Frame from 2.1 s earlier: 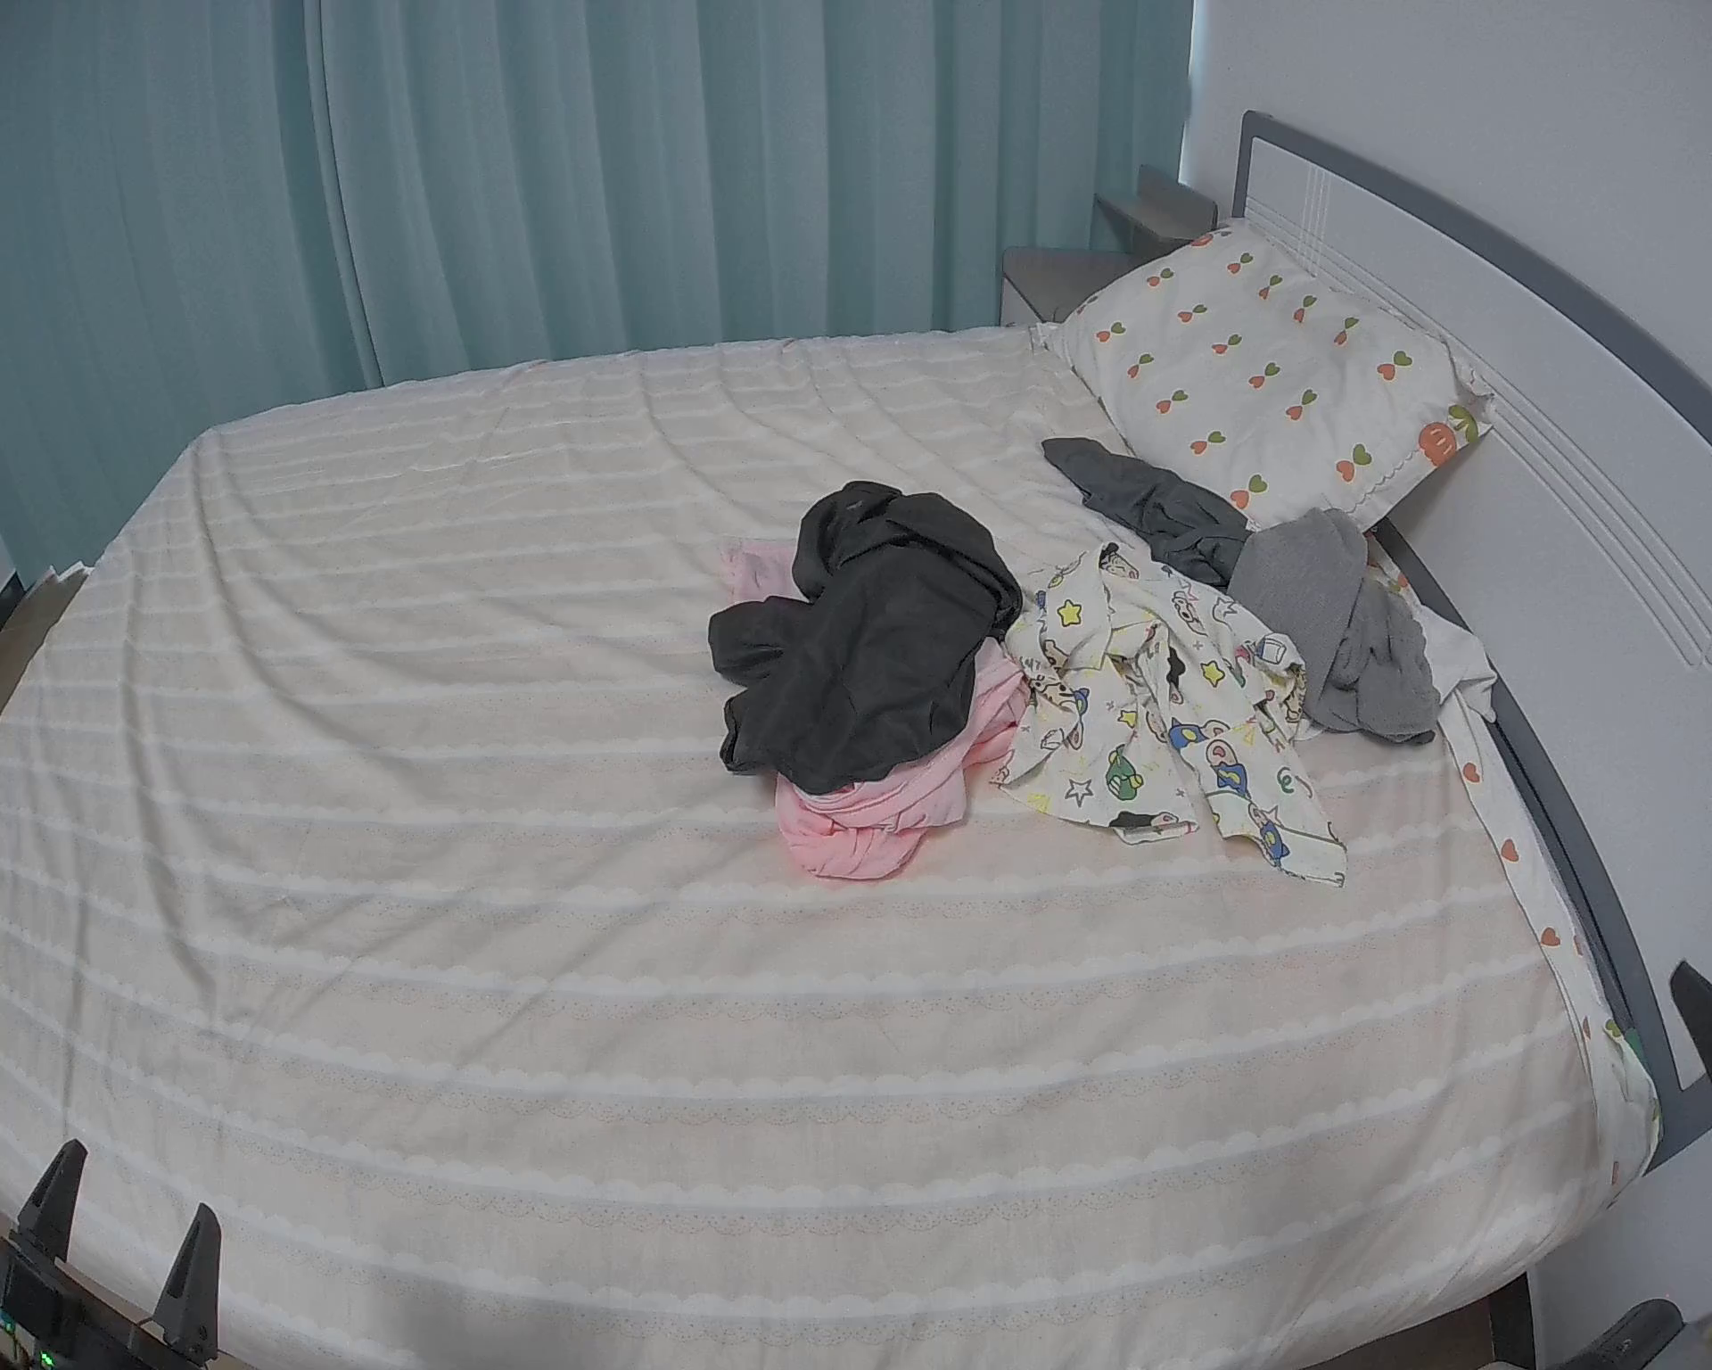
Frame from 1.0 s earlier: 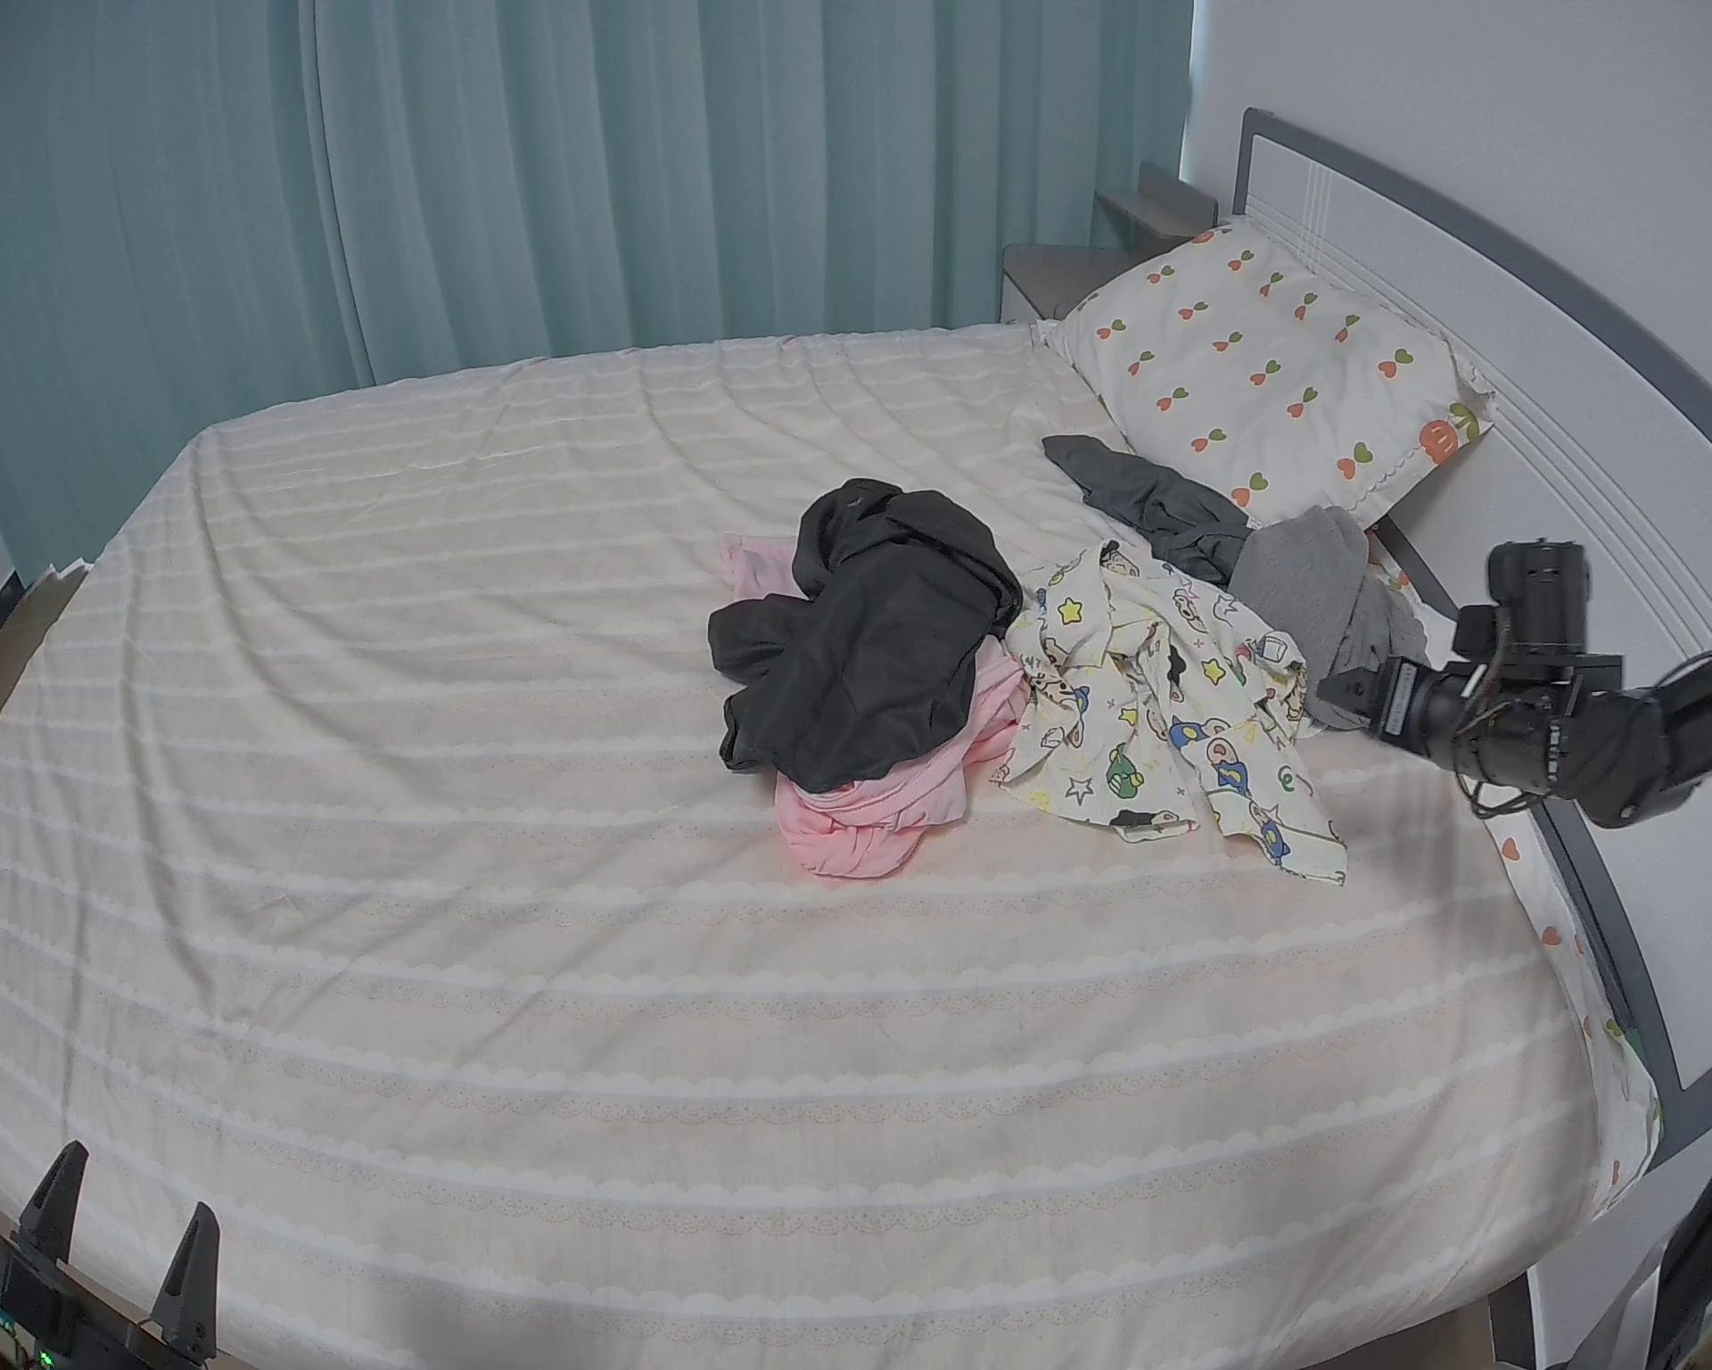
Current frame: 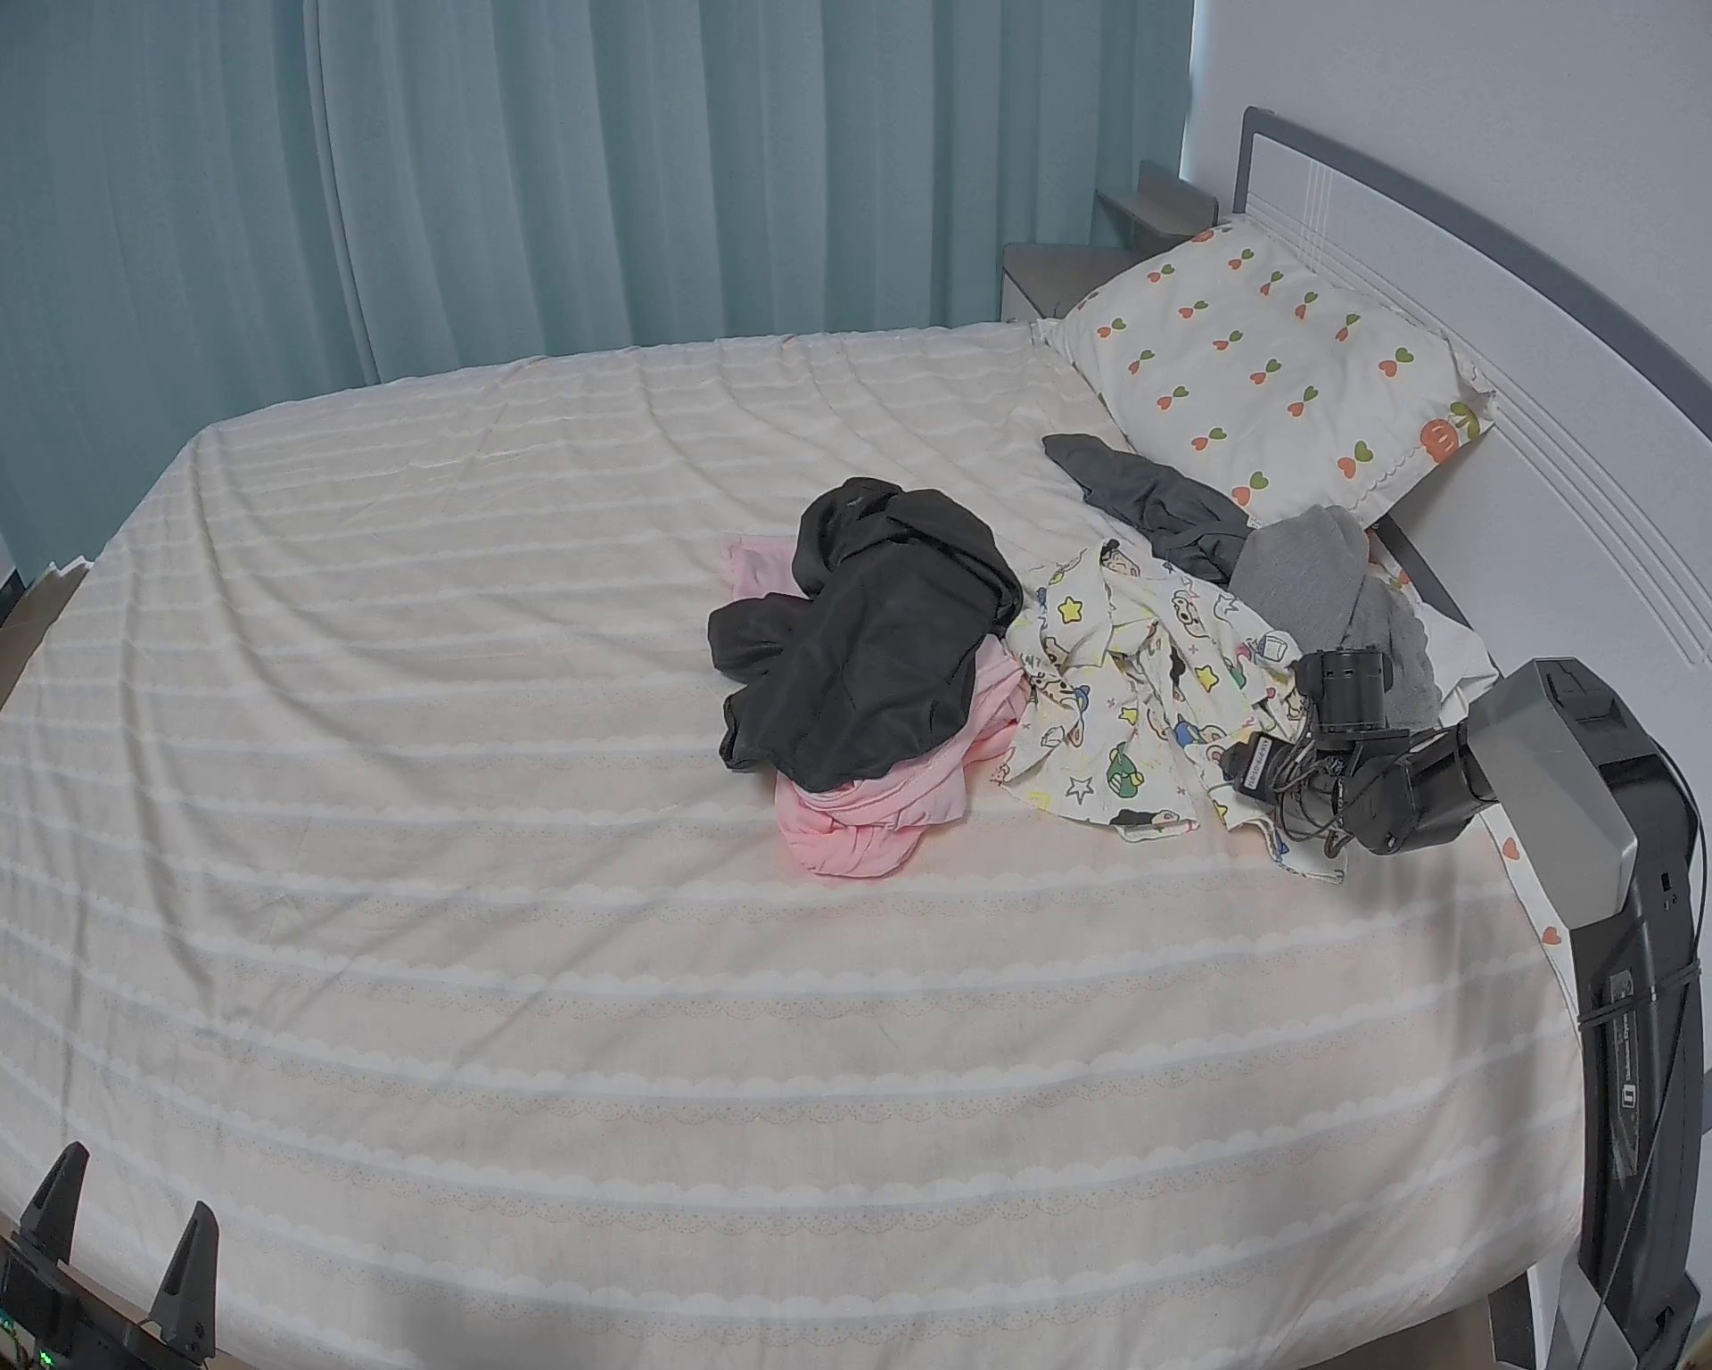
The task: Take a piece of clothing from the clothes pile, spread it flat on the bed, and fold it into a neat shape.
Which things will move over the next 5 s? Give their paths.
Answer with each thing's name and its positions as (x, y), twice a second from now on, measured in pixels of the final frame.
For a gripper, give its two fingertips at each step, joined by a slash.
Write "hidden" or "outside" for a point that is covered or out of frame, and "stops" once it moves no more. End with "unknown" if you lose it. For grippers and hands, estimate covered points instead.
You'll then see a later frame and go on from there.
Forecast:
white cartoon-print pajama shirt: (1161, 706) (1161, 706) (1171, 709) (1181, 700) (1202, 668) (1221, 638) (1210, 598) (1190, 557) (1182, 540) (1180, 540) (1170, 573)
robot's left gripper: (86, 1150)/(202, 1206) (86, 1150)/(202, 1206) (84, 1148)/(205, 1209) outside/(76, 1096) (272, 897)/(381, 1034) (657, 927)/(788, 1055) (770, 918)/(936, 1014) (728, 802)/(893, 874) (786, 838)/(946, 895) (848, 786)/(958, 816) (883, 767)/(891, 769)
robot's right gripper: (1228, 762)/(1303, 792) (1250, 791)/(1254, 793) (1262, 769)/(1266, 772) (1279, 693)/(1282, 696) (1266, 516)/(1268, 519) (1241, 126)/(1242, 133) (1217, 29)/(1218, 38) (1215, 11)/(1216, 20) (1212, 11)/(1213, 20) (1214, 12)/(1215, 21) (1263, 23)/(1264, 32)

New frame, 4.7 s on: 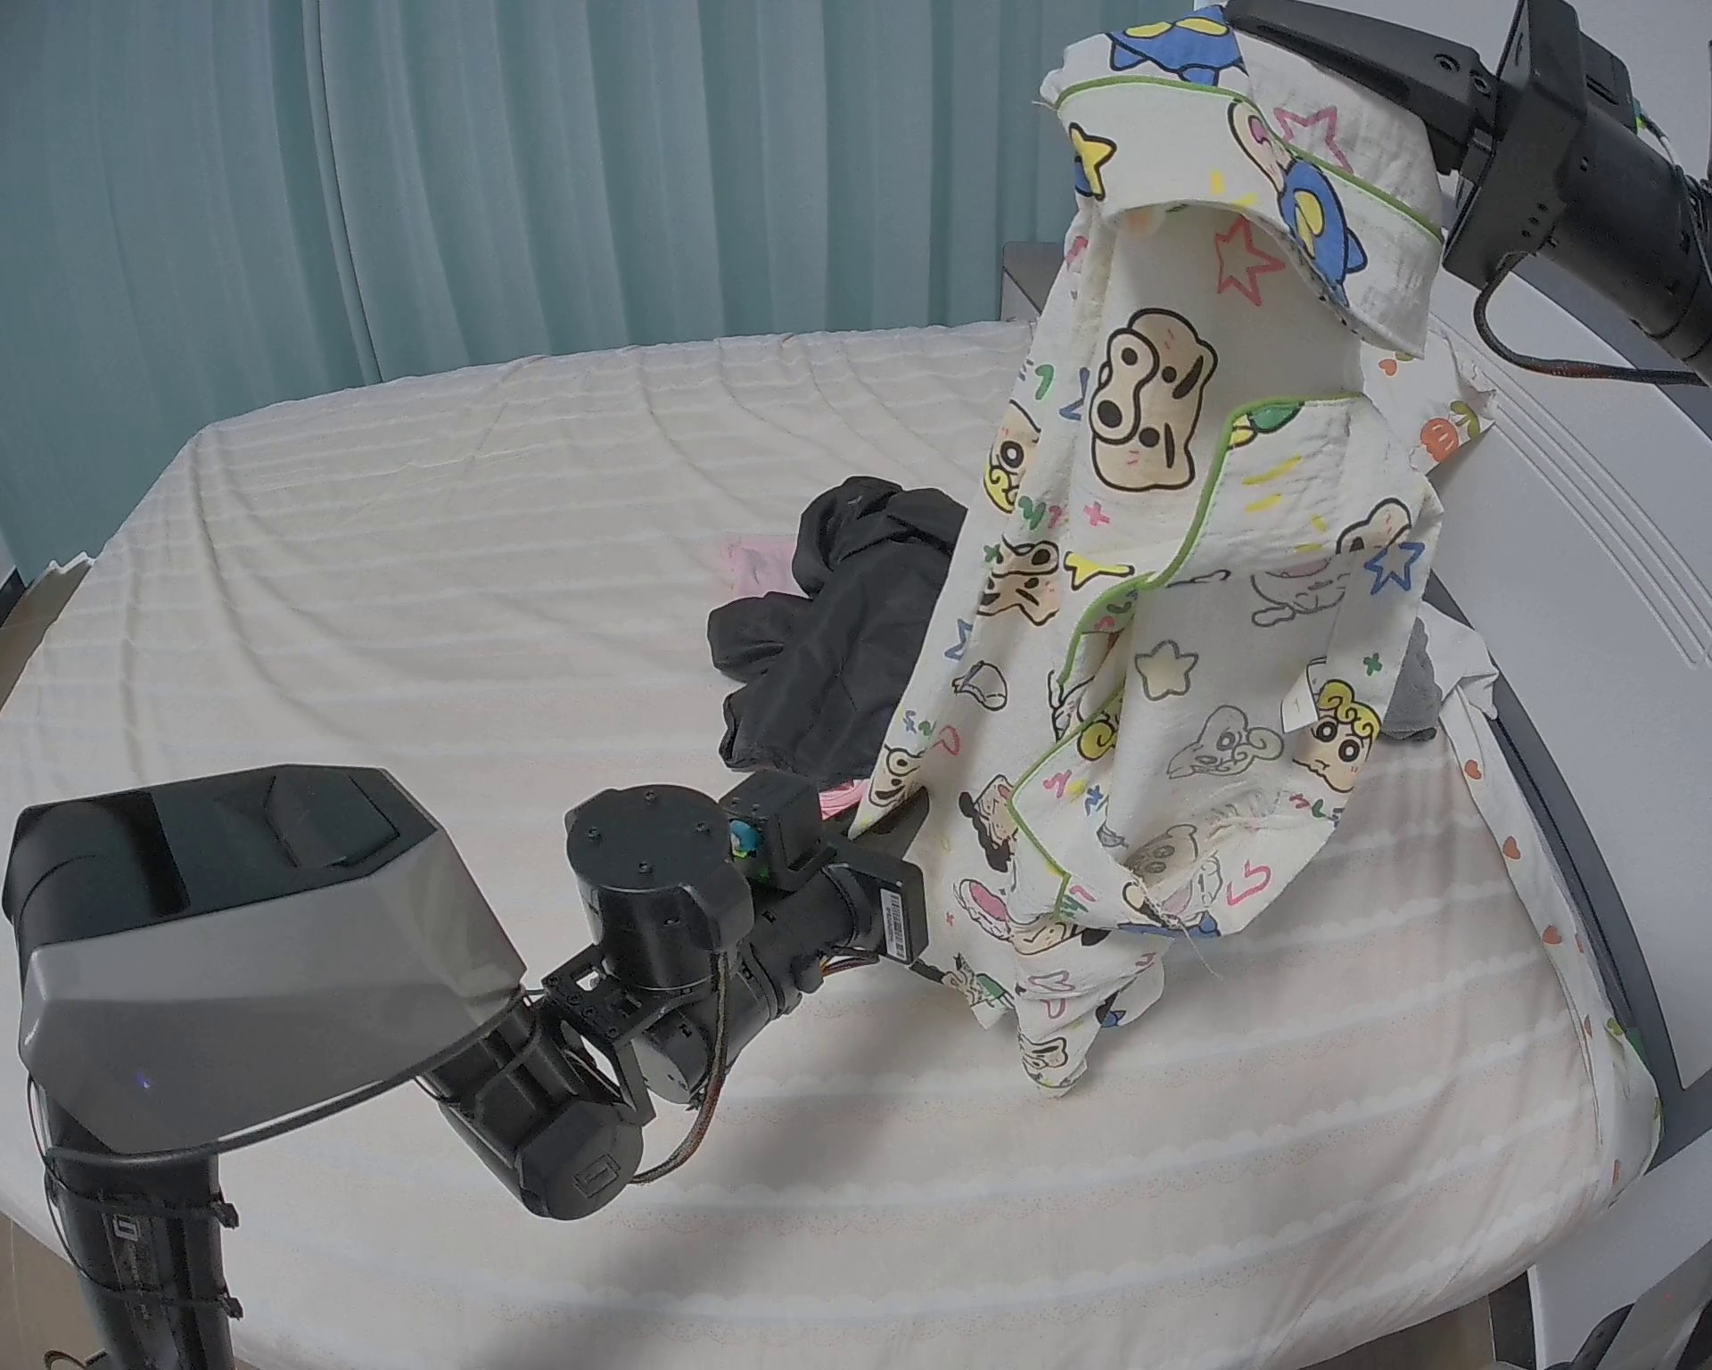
white cartoon-print pajama shirt: (1180, 540) (1164, 594) (1035, 544) (923, 501) (883, 518) (901, 576) (901, 596) (890, 642) (892, 622) (863, 626) (851, 626)
robot's left gripper: (900, 793)/(916, 798) (849, 709)/(858, 711) (543, 478)/(551, 477) (358, 236)/(366, 232) (281, 234)/(290, 229) (261, 333)/(269, 328) (238, 371)/(246, 367) (223, 377)/(230, 373) (210, 385)/(218, 382) (182, 380)/(190, 376) (168, 405)/(176, 401)
robot's right gripper: (1227, 3)/(1227, 12) (1306, 62)/(1307, 71) (1413, 176)/(1414, 182) (1433, 186)/(1434, 192) (1460, 315)/(1461, 321) (1502, 319)/(1502, 325) (1515, 325)/(1515, 331) (1506, 343)/(1505, 349) (1492, 328)/(1491, 334) (1468, 318)/(1467, 325) (1475, 312)/(1474, 319)

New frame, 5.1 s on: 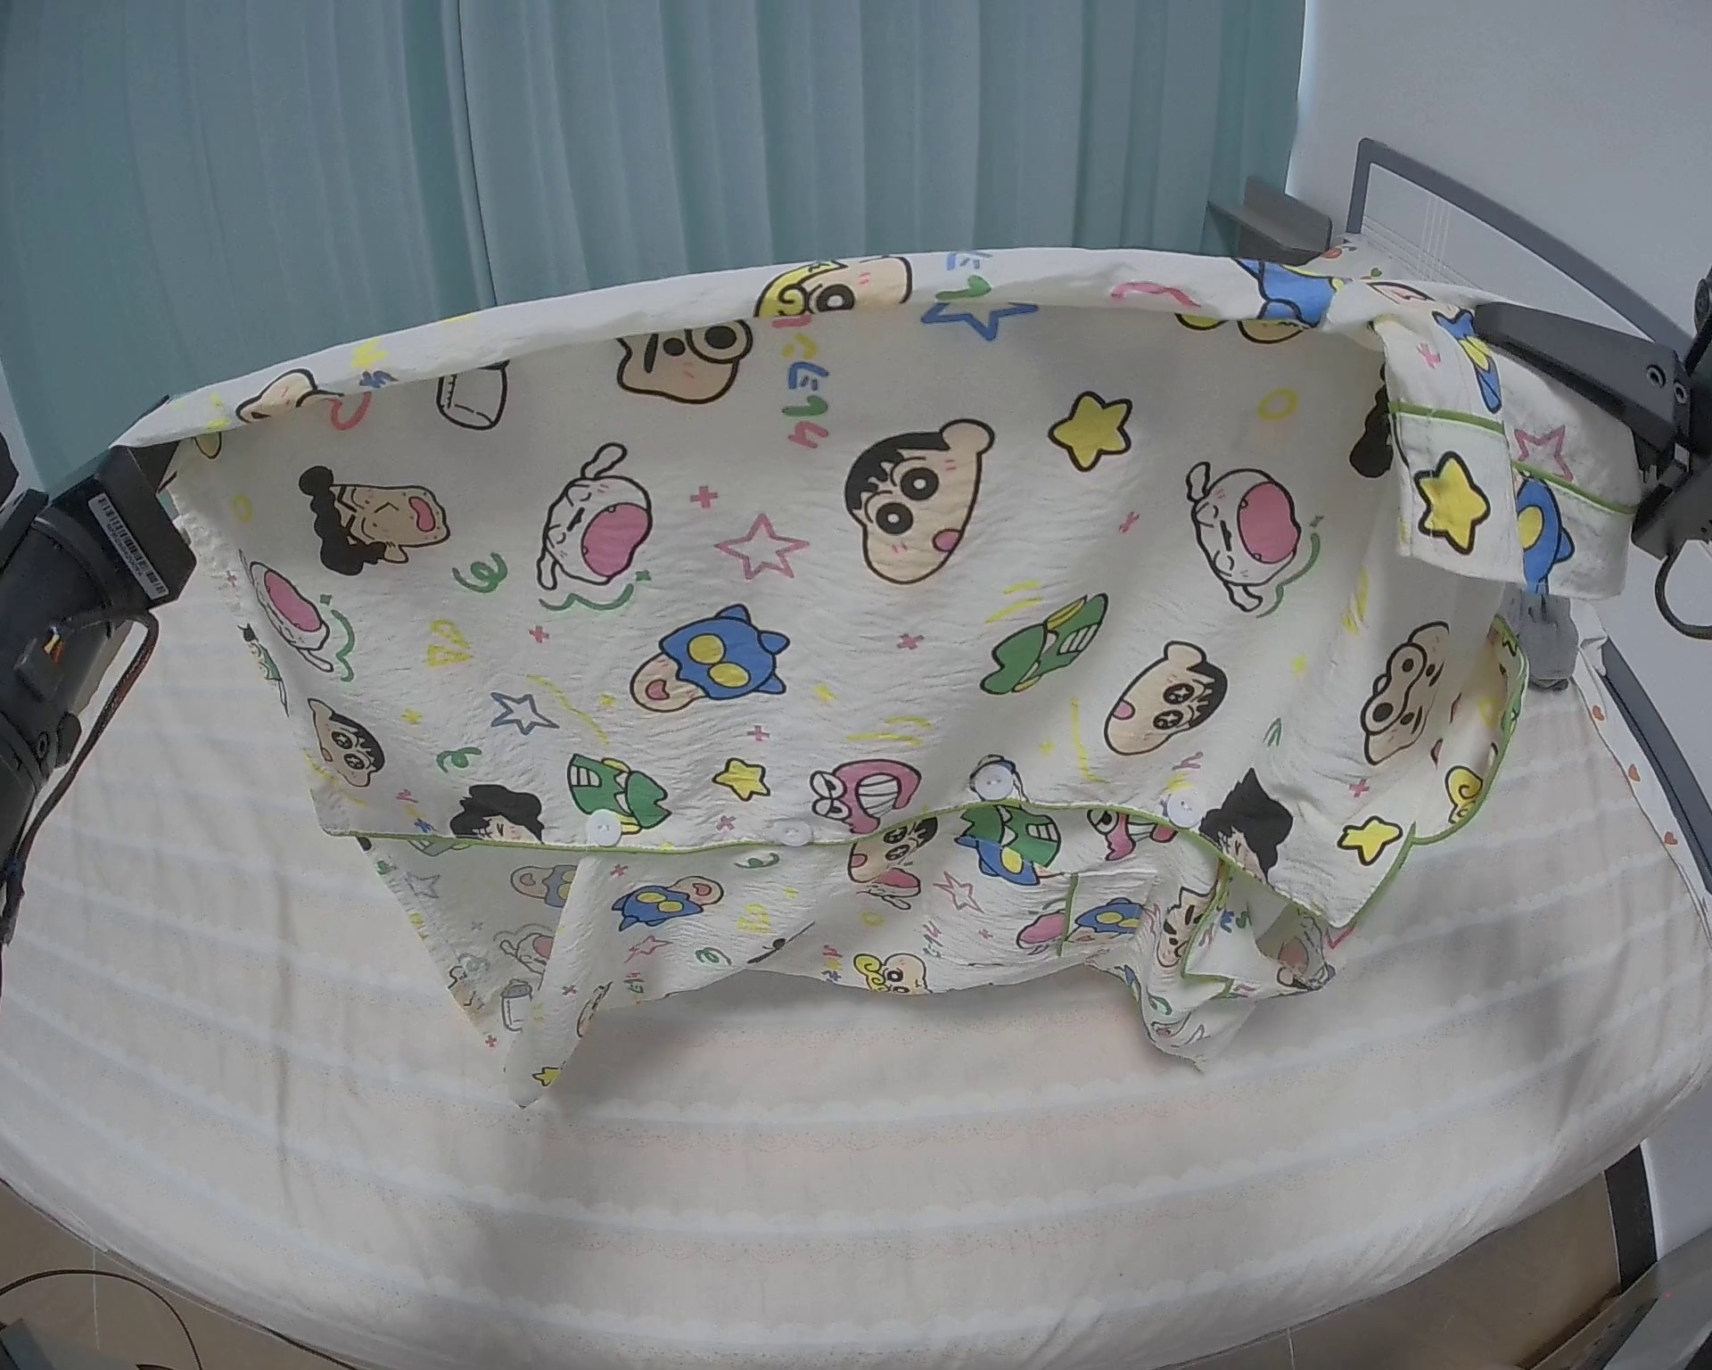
white cartoon-print pajama shirt: (851, 626) (888, 589) (893, 669) (1002, 737) (1111, 805) (1220, 872) (1204, 776) (1188, 784) (1182, 784) (1184, 764) (1189, 739)
robot's left gripper: (168, 420)/(175, 416) (142, 422)/(150, 418) (121, 461)/(128, 456) (190, 649)/(198, 647) (351, 701)/(359, 700) (605, 1011)/(613, 1014) (681, 1047)/(747, 1076) (832, 1004)/(934, 1132) (914, 1020)/(987, 1152) (917, 1058)/(987, 1180) (948, 1135)/(951, 1140)
robot's right gripper: (1482, 313)/(1481, 320) (1545, 321)/(1543, 328) (1602, 292)/(1599, 299) (1495, 453)/(1495, 458) (1373, 530)/(1374, 533) (1268, 464)/(1269, 468) (1248, 297)/(1248, 304) (1224, 300)/(1223, 308) (1208, 302)/(1208, 311) (1214, 269)/(1214, 278) (1232, 232)/(1232, 242)

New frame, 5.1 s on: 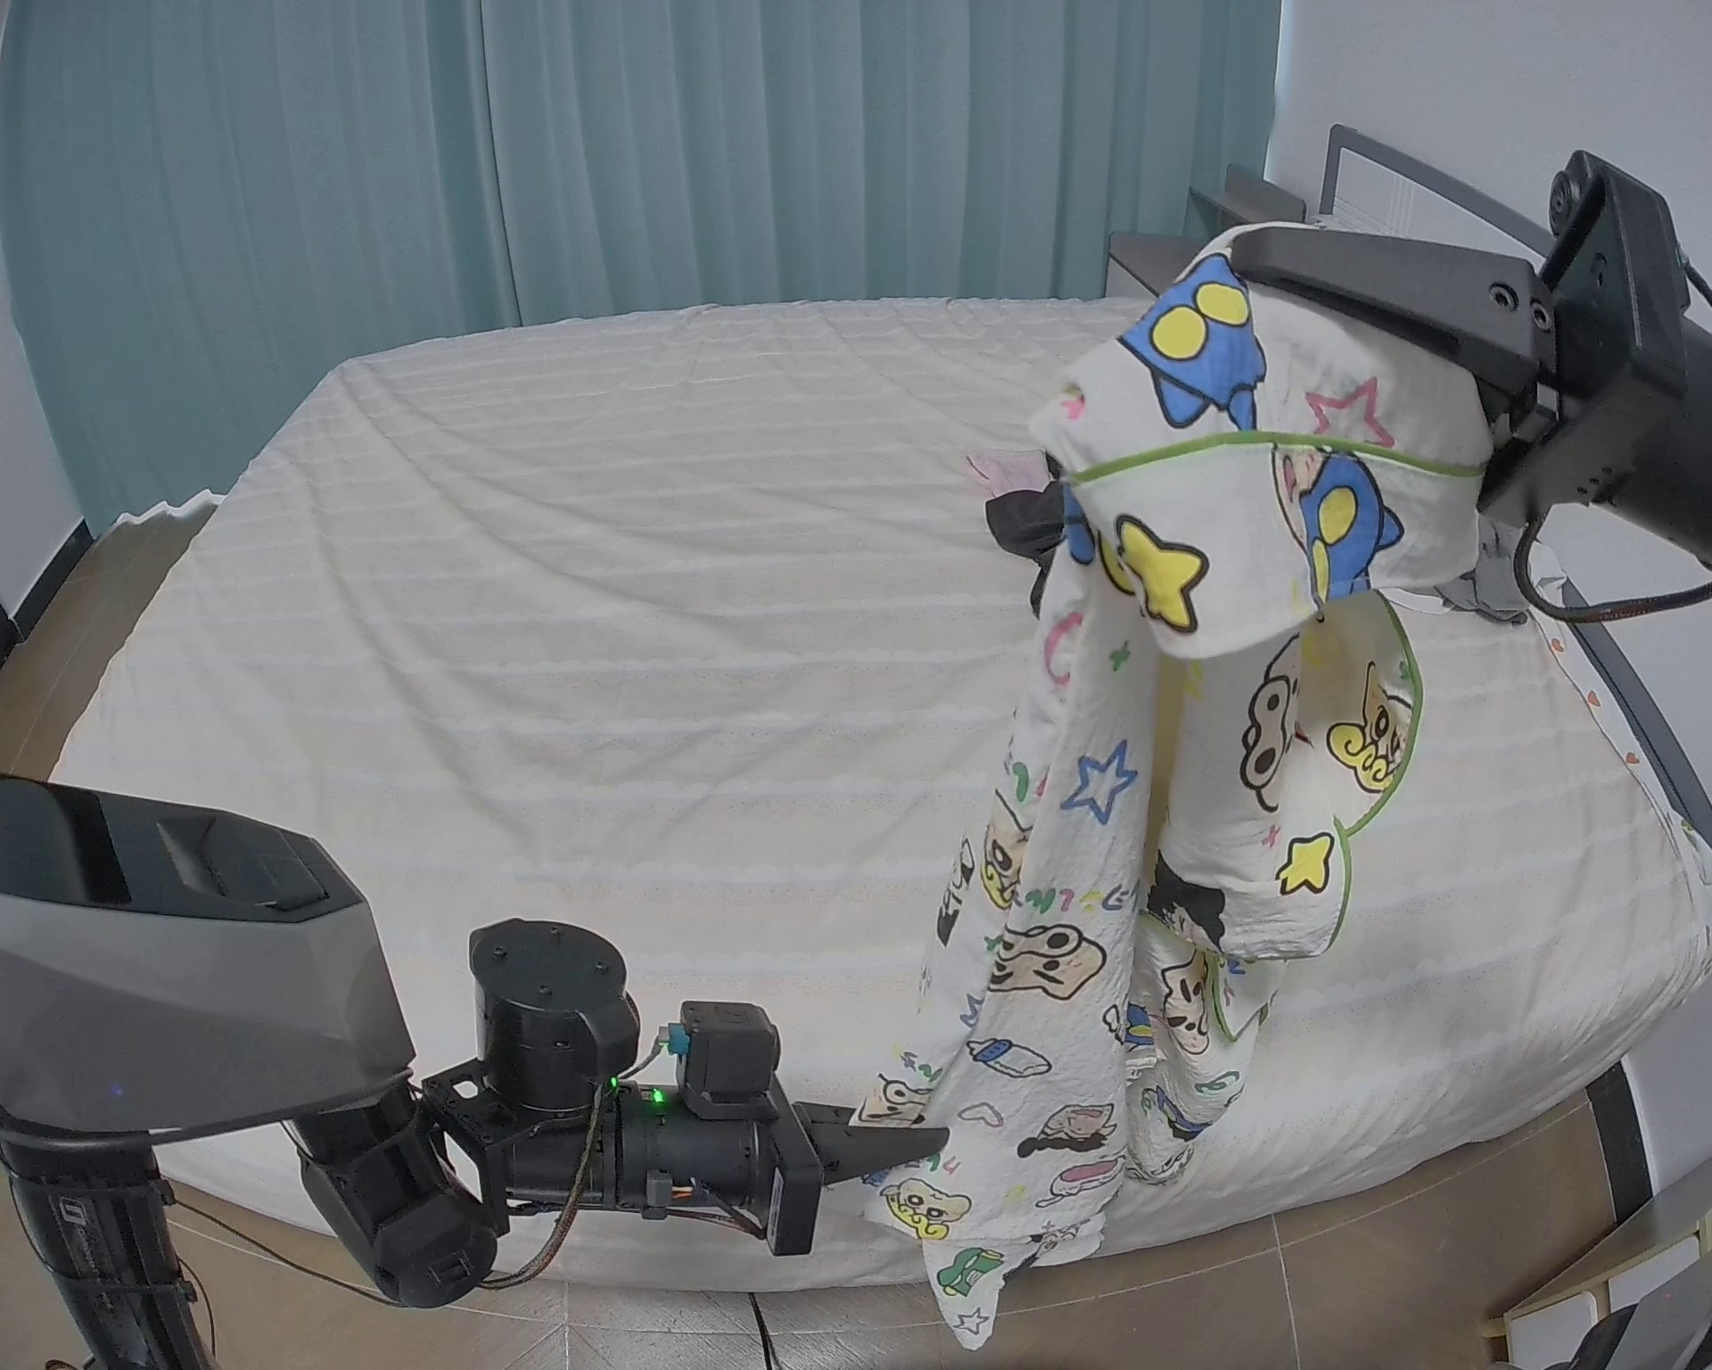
white cartoon-print pajama shirt: (1190, 739) (1123, 787) (1022, 803) (979, 878) (926, 958) (958, 1006) (931, 930) (904, 949) (874, 994) (855, 989) (835, 962)
robot's left gripper: (938, 1129)/(941, 1134) (807, 975)/(812, 978) (584, 932)/(588, 933) (530, 972)/(535, 973) (433, 1052)/(438, 1054) (462, 1026)/(467, 1028) (592, 862)/(598, 861) (650, 825)/(656, 823) (671, 841)/(682, 837) (553, 748)/(653, 692) (485, 761)/(574, 706)
robot's right gripper: (1236, 241)/(1236, 250) (1304, 300)/(1304, 307) (1320, 366)/(1322, 372) (1305, 519)/(1306, 523) (1390, 582)/(1391, 588) (1425, 638)/(1425, 642) (1256, 600)/(1258, 604) (1186, 608)/(1189, 612) (1107, 697)/(1110, 700) (1053, 637)/(1128, 689) (1095, 700)/(1169, 754)

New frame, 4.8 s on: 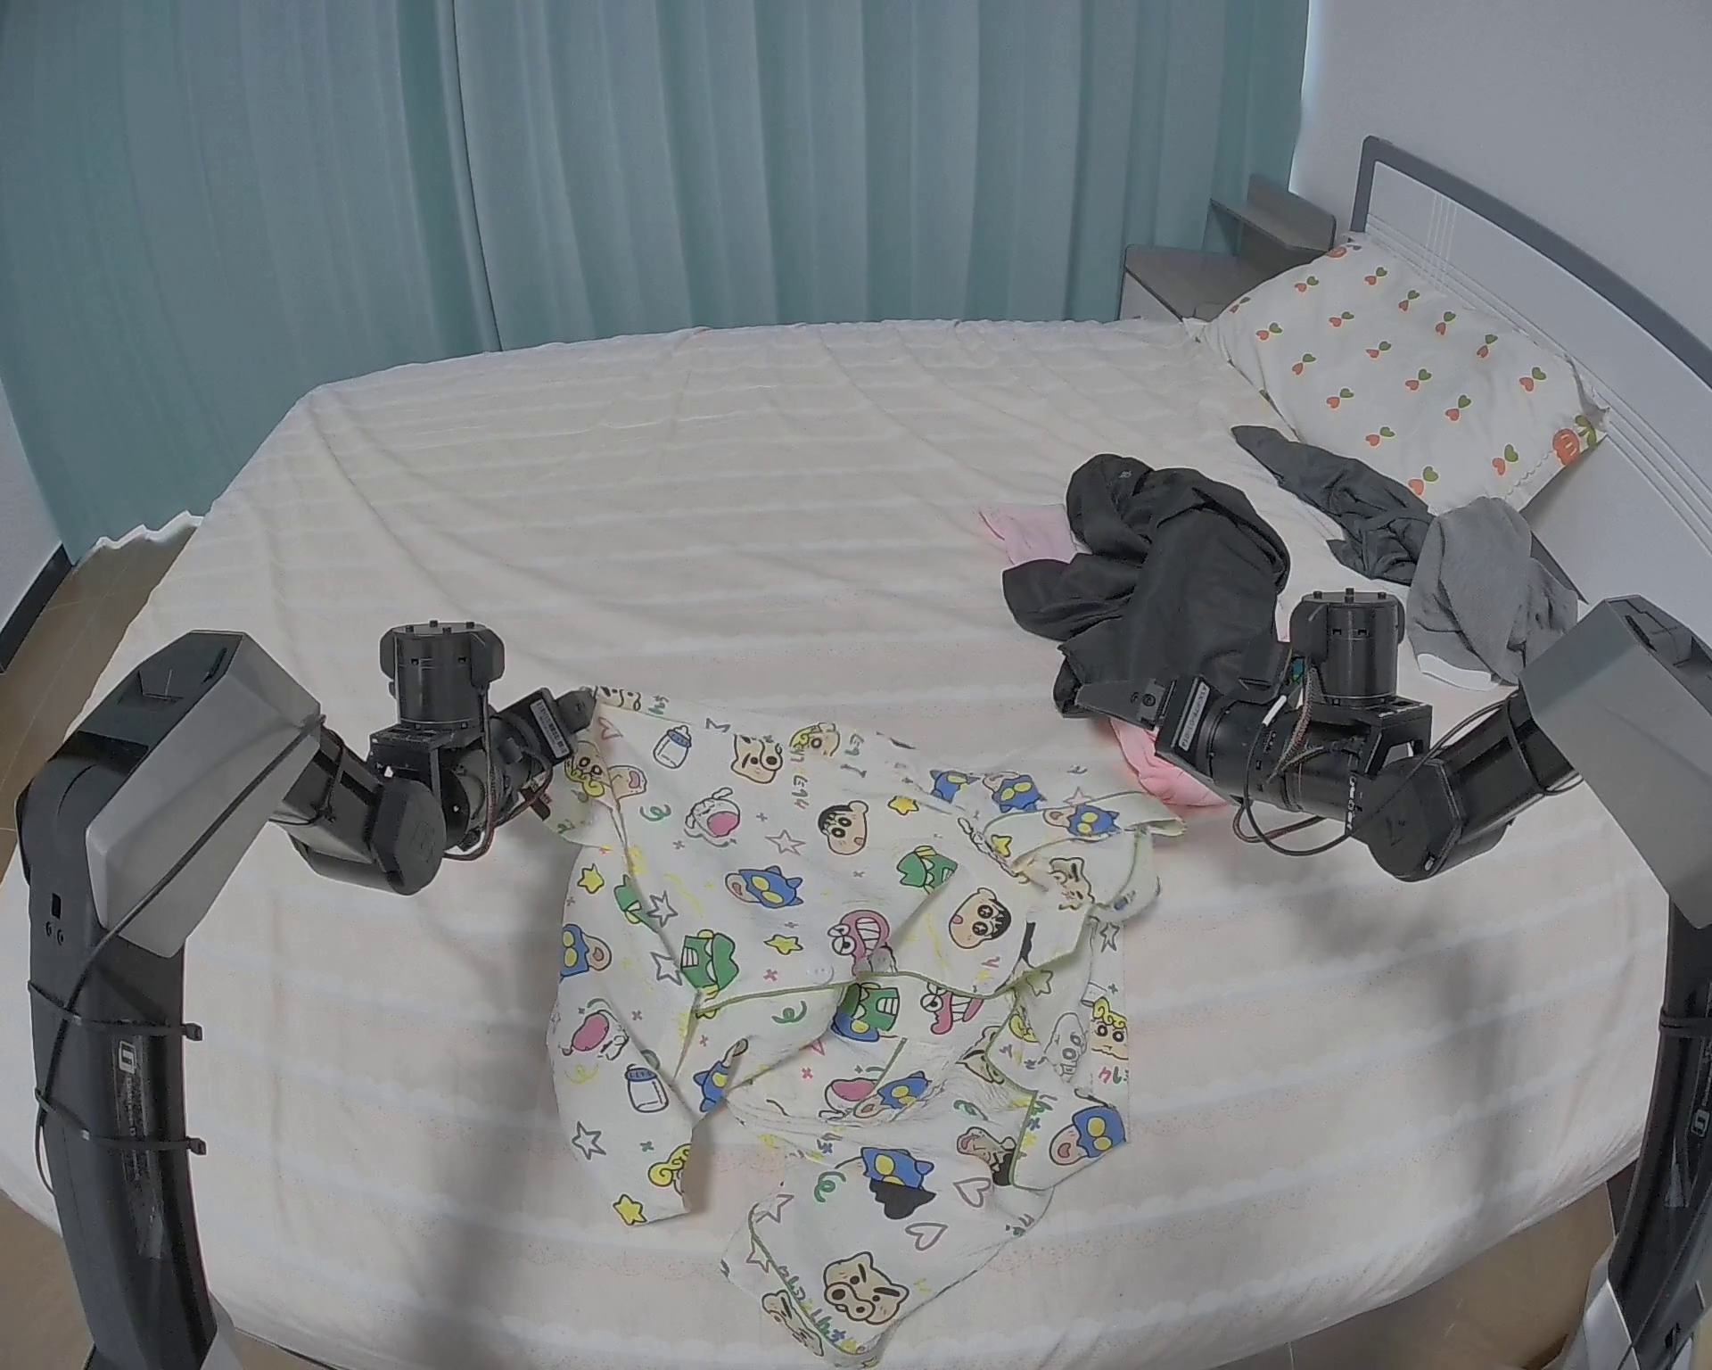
white cartoon-print pajama shirt: (845, 979) (819, 937) (821, 947) (824, 958) (827, 969) (827, 969) (827, 969) (827, 969) (833, 969) (856, 967) (861, 966)
robot's left gripper: (490, 757)/(584, 706) (452, 643)/(532, 572) (439, 614)/(523, 547) (438, 687)/(519, 609) (394, 861)/(467, 760) (371, 990)/(403, 861) (367, 1009)/(399, 880) (367, 1012)/(399, 883) (369, 1021)/(401, 893) (391, 1056)/(437, 941) (403, 1072)/(452, 961)
robot's right gripper: (1083, 698)/(1158, 751) (1117, 728)/(1191, 782) (1147, 842)/(1222, 892) (1126, 883)/(1202, 928) (1067, 907)/(1148, 946) (1023, 899)/(1100, 951) (1060, 887)/(1131, 953) (1082, 918)/(1097, 934) (1115, 924)/(1118, 928) (1229, 889)/(1233, 892) (1250, 892)/(1253, 895)

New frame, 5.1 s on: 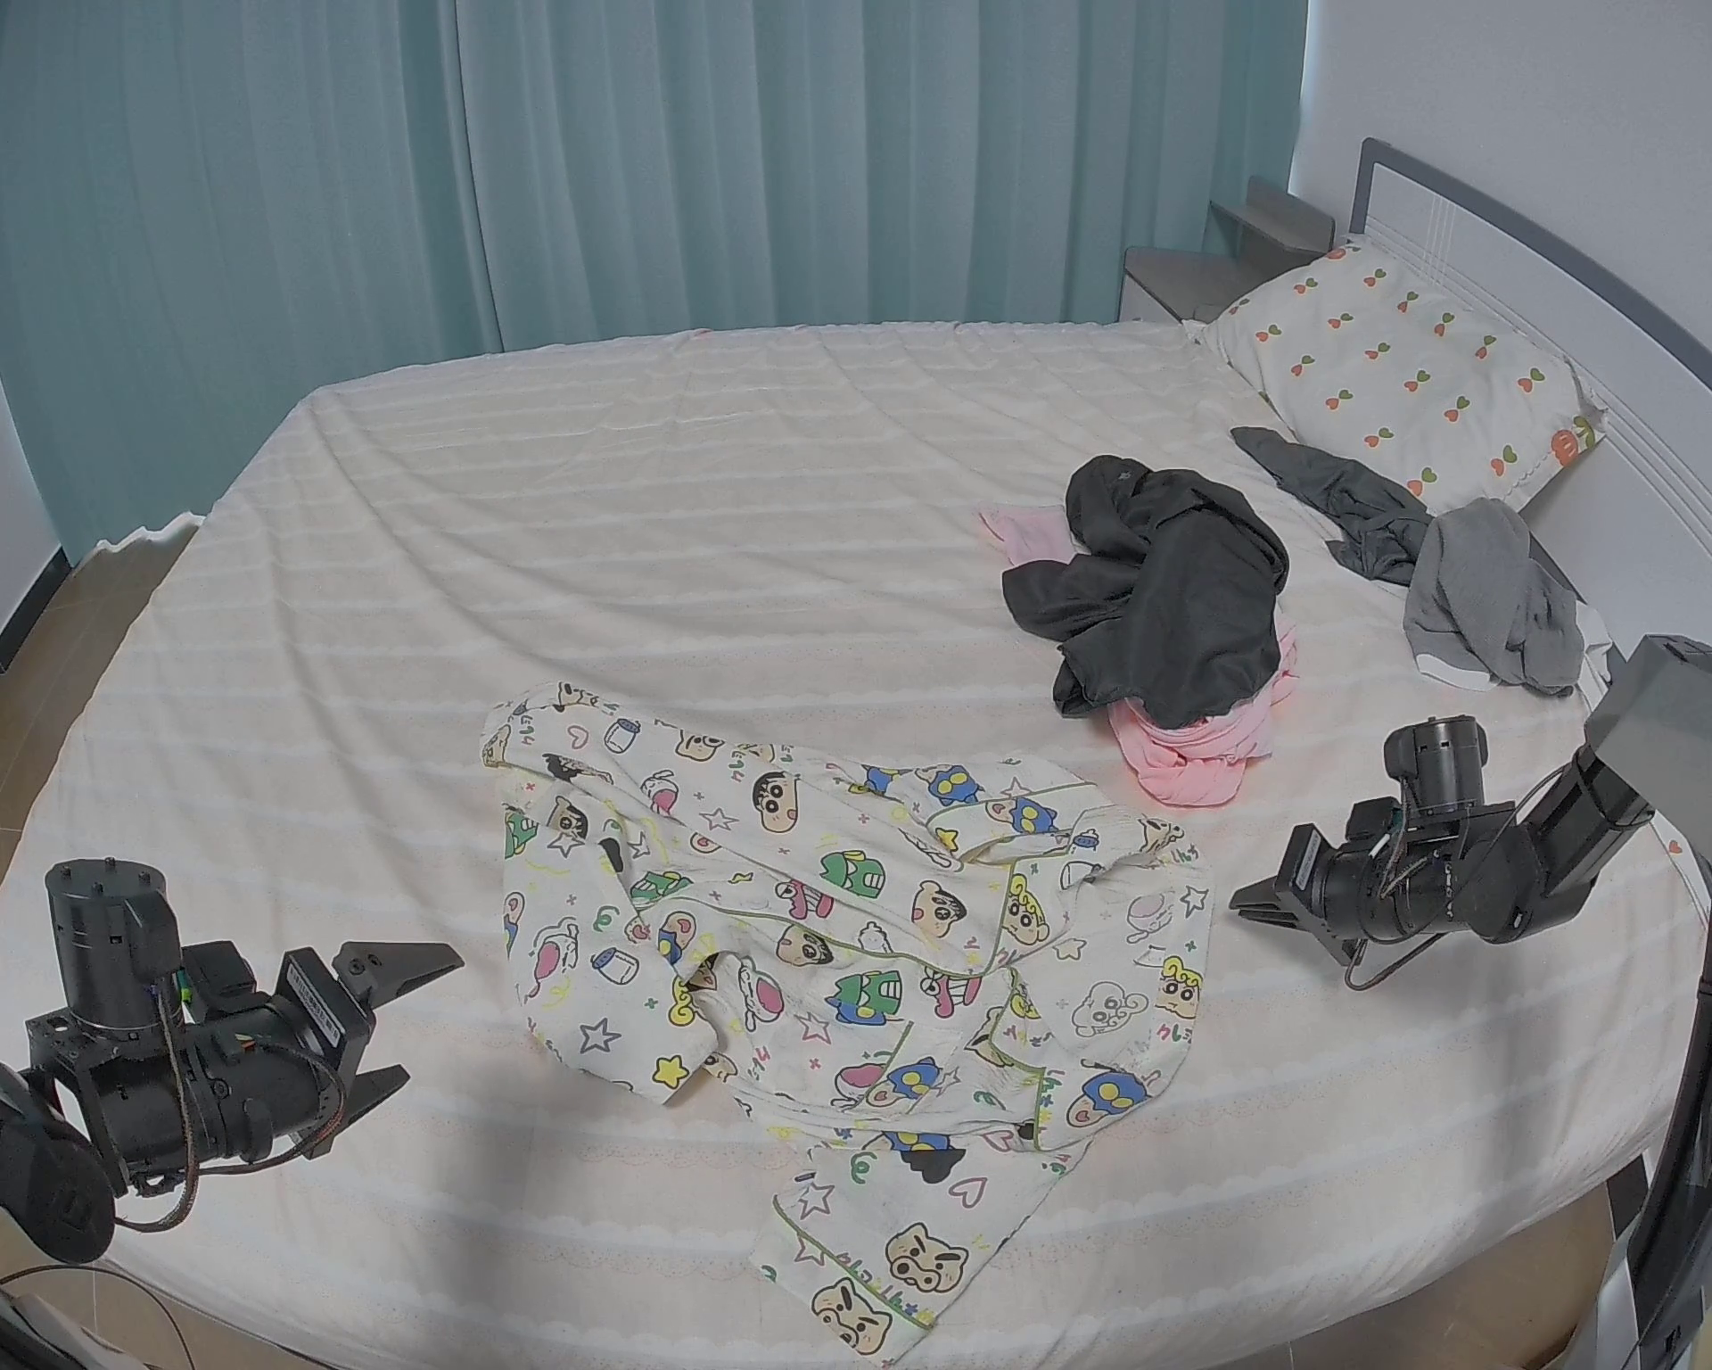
white cartoon-print pajama shirt: (861, 966) (861, 966) (869, 955) (925, 953) (936, 953) (936, 953) (936, 953) (936, 953) (936, 953) (934, 953) (920, 953)
robot's left gripper: (404, 1072)/(453, 962) (409, 1079)/(460, 970) (410, 1081)/(461, 972) (411, 1086)/(464, 978) (485, 1194)/(567, 1118) (542, 1071)/(631, 982) (654, 1035)/(764, 959) (680, 1057)/(796, 999) (693, 1069)/(699, 1067) (627, 1068)/(632, 1066) (480, 1087)/(485, 1084)
robot's right gripper: (1234, 901)/(1242, 909) (1103, 920)/(1179, 975) (1174, 944)/(1178, 947) (1277, 918)/(1281, 920) (1263, 888)/(1336, 940) (1224, 931)/(1306, 980) (1299, 943)/(1373, 1006) (1310, 974)/(1383, 1033) (1308, 984)/(1383, 1039) (1307, 993)/(1382, 1046) (1301, 1002)/(1378, 1052)

